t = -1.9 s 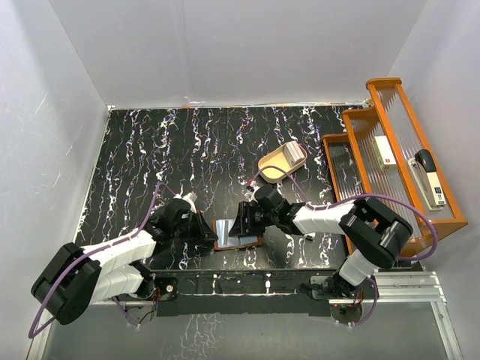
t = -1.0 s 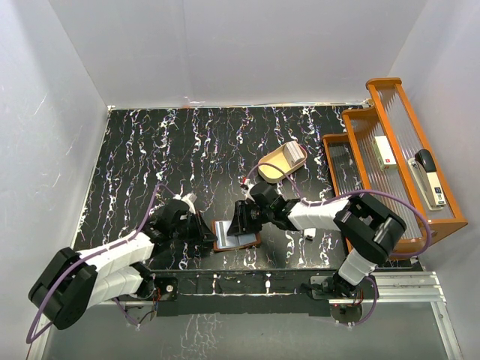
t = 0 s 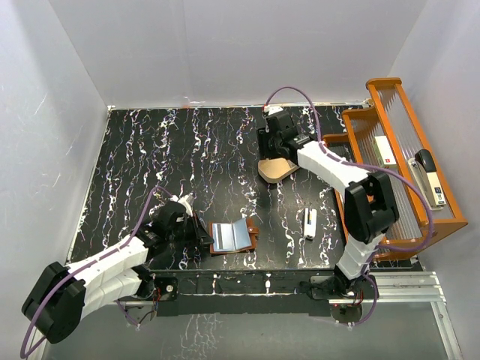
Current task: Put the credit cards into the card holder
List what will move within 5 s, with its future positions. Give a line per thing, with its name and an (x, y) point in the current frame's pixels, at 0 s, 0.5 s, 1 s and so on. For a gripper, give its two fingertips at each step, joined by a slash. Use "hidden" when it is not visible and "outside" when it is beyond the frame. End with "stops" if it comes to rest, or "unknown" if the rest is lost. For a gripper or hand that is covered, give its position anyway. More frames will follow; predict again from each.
beige oval card tray: (282, 164) (282, 164) (282, 164) (284, 163) (286, 162) (286, 162) (287, 161) (288, 159) (291, 157) stops
robot's left gripper: (212, 240)/(213, 240) (214, 239)/(215, 239) (216, 238)/(217, 237) (215, 238)/(216, 238) (214, 238)/(215, 238) (214, 238)/(215, 238) (213, 238)/(214, 238) (213, 238)/(214, 238) (212, 238)/(213, 237) (205, 233)/(212, 231) (207, 226)/(214, 223)
robot's right gripper: (260, 155)/(271, 153) (282, 153)/(294, 149) (289, 153)/(300, 149) (289, 155)/(302, 150) (294, 152)/(300, 149) (285, 162)/(306, 154) (292, 157)/(304, 152) (297, 154)/(302, 151) (296, 152)/(298, 151) (289, 149)/(291, 149) (255, 182)/(257, 182)

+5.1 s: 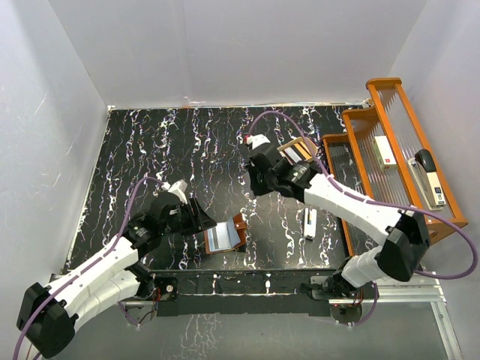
light gray credit card: hidden (231, 197) (226, 204) (225, 205) (223, 206) (217, 213) (215, 225) (217, 232) (221, 234) (223, 236) (225, 237)
robot's left gripper: (207, 226)/(216, 223) (213, 212)/(222, 207) (218, 202)/(219, 202) (217, 202)/(218, 202) (217, 201)/(217, 201) (210, 207)/(210, 207) (208, 223)/(209, 222) (212, 227)/(213, 227) (216, 229)/(217, 229) (218, 234)/(218, 234) (221, 234)/(221, 234)
robot's right gripper: (252, 187)/(253, 186) (236, 199)/(237, 199) (231, 206)/(231, 205) (229, 207)/(230, 206) (227, 207)/(228, 207) (235, 209)/(242, 208) (231, 218)/(239, 217) (233, 224)/(238, 222) (244, 228)/(247, 227) stops

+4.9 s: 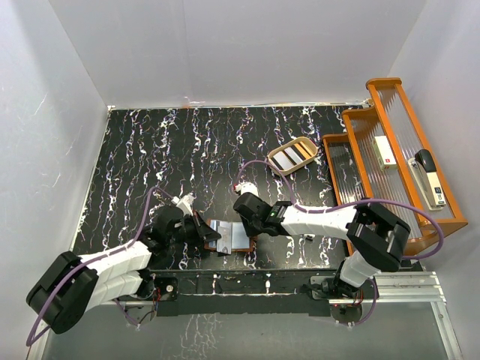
robot's left gripper: (220, 235)/(221, 235) (221, 225)/(221, 224) (224, 227)/(224, 227) (221, 232)/(221, 232) (222, 233)/(223, 232) (221, 230)/(222, 229) (222, 230)/(223, 230) stops

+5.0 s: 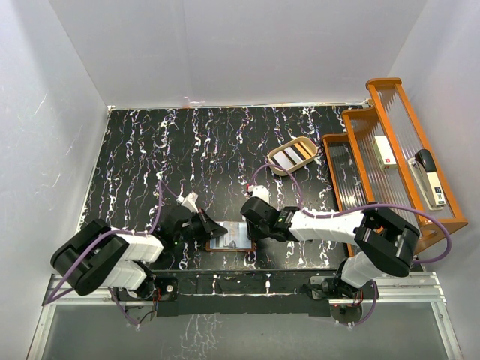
robot's left gripper: (226, 230)/(227, 230) (219, 228)/(226, 225) (224, 230)/(229, 227) (231, 234)/(232, 233) (230, 232)/(235, 230) (215, 225)/(224, 220) (203, 225)/(213, 219) (206, 230)/(216, 224) (210, 230)/(219, 224) (212, 232)/(221, 227) (216, 230)/(224, 224)
robot's right gripper: (248, 232)/(253, 231) (249, 231)/(256, 230) (249, 234)/(255, 233) (246, 233)/(252, 232) (247, 234)/(253, 232) (246, 233)/(252, 232) (231, 234)/(236, 233) (231, 239)/(234, 238) stops

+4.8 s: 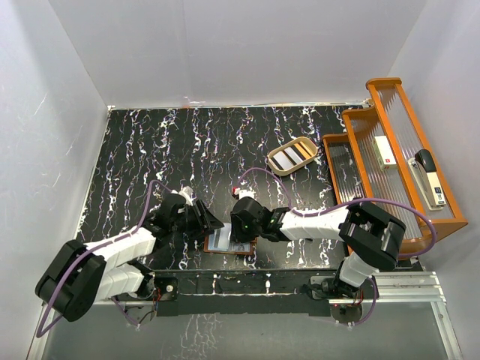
brown leather card holder: (229, 238) (229, 238) (229, 238) (229, 238) (228, 238) (221, 235) stops
light gray credit card: (239, 239) (239, 239) (239, 239) (239, 239) (239, 239) (232, 235) (229, 232) stops
robot's left gripper: (215, 231)/(223, 225) (218, 230)/(225, 224) (213, 228)/(222, 222) (213, 231)/(222, 225) (219, 229)/(221, 227) (213, 229)/(214, 229) (206, 226)/(209, 225) (220, 221)/(226, 217) (216, 225)/(224, 219) (195, 230)/(209, 224) (194, 236)/(208, 231)
robot's right gripper: (231, 238)/(234, 238) (229, 236)/(231, 236) (229, 236)/(231, 236) (229, 236)/(231, 236) (228, 236)/(231, 235) (234, 236)/(239, 235) (241, 235)/(248, 233) (244, 231)/(252, 229) (259, 188)/(269, 187) (275, 154)/(288, 153) (274, 161)/(296, 154)

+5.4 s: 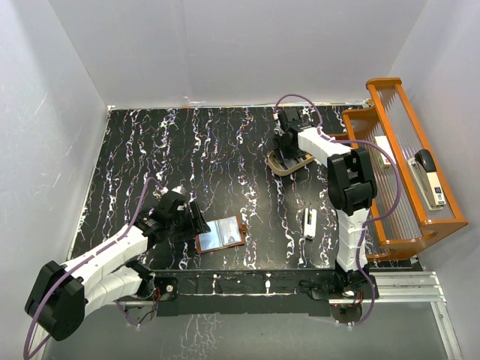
robot's left gripper: (195, 234)/(209, 229) (194, 234)/(208, 228) (194, 235)/(208, 230) (194, 235)/(208, 229) (194, 235)/(208, 230) (194, 235)/(208, 230) (194, 235)/(208, 230) (195, 233)/(209, 228) (196, 232)/(210, 227) (208, 212)/(220, 207) (218, 201)/(230, 197)
robot's right gripper: (283, 162)/(298, 157) (290, 157)/(299, 154) (295, 155)/(299, 154) (287, 158)/(302, 153) (291, 157)/(296, 156) (293, 153)/(296, 152) (284, 148)/(308, 141) (286, 149)/(308, 145) (278, 152)/(298, 150) (273, 157)/(290, 158) (275, 159)/(288, 160)

